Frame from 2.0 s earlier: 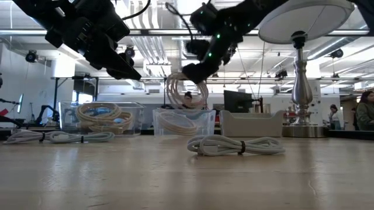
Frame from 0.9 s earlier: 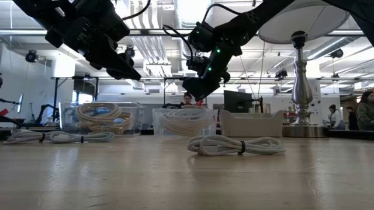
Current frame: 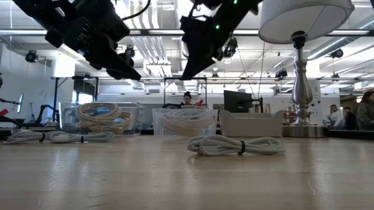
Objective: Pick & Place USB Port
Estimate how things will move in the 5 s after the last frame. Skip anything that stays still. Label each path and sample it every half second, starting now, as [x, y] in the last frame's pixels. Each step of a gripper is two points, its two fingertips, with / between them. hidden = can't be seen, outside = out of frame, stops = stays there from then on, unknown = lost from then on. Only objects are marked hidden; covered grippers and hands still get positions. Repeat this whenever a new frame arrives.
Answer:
bundled white USB cable: [236, 146] [236, 146] [236, 146] [240, 146] [239, 125] [225, 97] [224, 94] [235, 104] [247, 113] [252, 118] [252, 120]
robot's right gripper: [185, 77]/[189, 77] [207, 74]/[206, 80] [243, 95]/[236, 101] [258, 158]/[249, 153] [254, 145]/[254, 144] [227, 100]/[226, 100] [226, 77]/[226, 77] [236, 97]/[237, 96] [248, 113]/[249, 112] [251, 121]/[252, 120] [251, 123]/[252, 122]

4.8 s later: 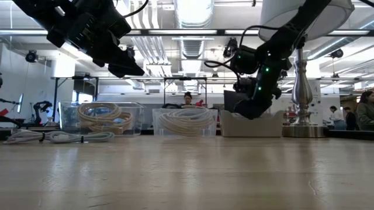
bundled white USB cable: [81, 138] [81, 138] [81, 138] [81, 138] [81, 138] [81, 138] [81, 138] [82, 137] [105, 120] [120, 101] [132, 83]
robot's left gripper: [142, 72]/[135, 65] [142, 72]/[135, 65] [142, 72]/[135, 65] [141, 72]/[134, 64] [122, 90]/[112, 82] [107, 120]/[102, 118] [98, 131]/[94, 131] [96, 133]/[94, 133] [114, 115]/[114, 115] [138, 76]/[138, 76] [144, 64]/[144, 64]
robot's right gripper: [251, 122]/[252, 121] [250, 124]/[252, 123] [248, 124]/[253, 121] [233, 105]/[238, 103] [208, 84]/[213, 84] [207, 83]/[212, 84] [207, 86]/[213, 86] [208, 86]/[213, 87] [205, 84]/[210, 86] [173, 60]/[177, 66] [162, 49]/[165, 56]

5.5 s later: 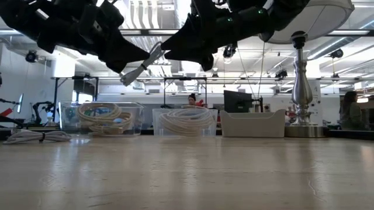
bundled white USB cable: [144, 65] [145, 61] [146, 57] [150, 56] [151, 57] [174, 59] [202, 63] [230, 79] [245, 103] [247, 115] hidden
robot's left gripper: [148, 56]/[148, 56] [150, 48]/[150, 48] [150, 46]/[150, 45] [154, 46]/[154, 46] [155, 45]/[155, 44] [155, 51]/[154, 49] [152, 65]/[151, 62] [149, 75]/[149, 73] stops
robot's right gripper: [162, 48]/[165, 55] [160, 44]/[163, 51] [160, 41]/[163, 50] [158, 34]/[161, 41] [160, 40]/[160, 41] [163, 51]/[163, 52] [191, 58]/[191, 59] [237, 60]/[238, 60] [245, 97]/[245, 97] [244, 109]/[245, 109] [243, 107]/[248, 105]

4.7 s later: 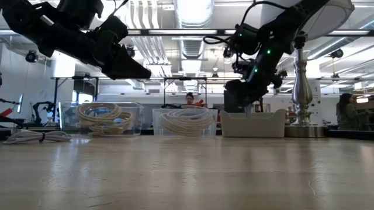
bundled pale pink USB cable: [38, 137] [38, 137] [38, 137] [38, 137] [36, 137] [33, 137] [60, 127] [98, 109] [114, 86] [129, 63] [139, 49]
robot's left gripper: [149, 75]/[149, 74] [149, 75]/[149, 74] [147, 73]/[147, 70] [113, 94]/[112, 92] [50, 126]/[50, 125] [41, 130]/[41, 130] [35, 142]/[35, 143] [113, 99]/[113, 98] [139, 55]/[138, 54] [146, 46]/[145, 44] [148, 45]/[147, 43]
robot's right gripper: [243, 107]/[246, 106] [248, 109]/[254, 107] [247, 94]/[252, 93] [242, 72]/[246, 73] [237, 85]/[241, 86] [237, 87]/[240, 88] [236, 86]/[240, 87] [197, 47]/[199, 51] [160, 31]/[162, 40] [142, 34]/[147, 42] [144, 37]/[145, 39]

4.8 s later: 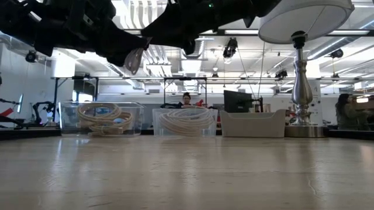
bundled pale pink USB cable: [138, 50] [140, 48] [152, 68] [206, 61] [243, 77] [250, 111] hidden hidden hidden hidden hidden
robot's left gripper: [147, 45]/[146, 43] [148, 46]/[146, 44] [147, 57]/[146, 53] [145, 64]/[143, 60] [145, 64]/[143, 61] [145, 64]/[143, 61] [145, 64]/[143, 61] [145, 64]/[143, 60] [145, 50]/[143, 46] [128, 39]/[128, 39] [111, 33]/[111, 33]
robot's right gripper: [143, 34]/[146, 41] [145, 38]/[145, 38] [155, 58]/[155, 58] [203, 55]/[203, 55] [239, 69]/[239, 69] [248, 104]/[248, 104] [250, 117]/[251, 115] [246, 113]/[250, 109] [236, 80]/[239, 78] [236, 36]/[236, 37] [247, 22]/[247, 22]

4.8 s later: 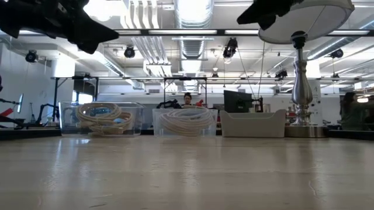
robot's left gripper: [118, 35]/[118, 35] [103, 32]/[103, 31] [91, 36]/[91, 36] [88, 46]/[87, 46] [88, 56]/[88, 56] [89, 55]/[88, 55] [89, 56]/[88, 56] [89, 54]/[89, 54] stops
robot's right gripper: [238, 22]/[238, 22] [264, 21]/[264, 21] [284, 30]/[284, 30] [294, 37]/[294, 37] [300, 34]/[300, 34] [302, 39]/[302, 39] [304, 62]/[304, 62] [305, 65]/[305, 65] stops

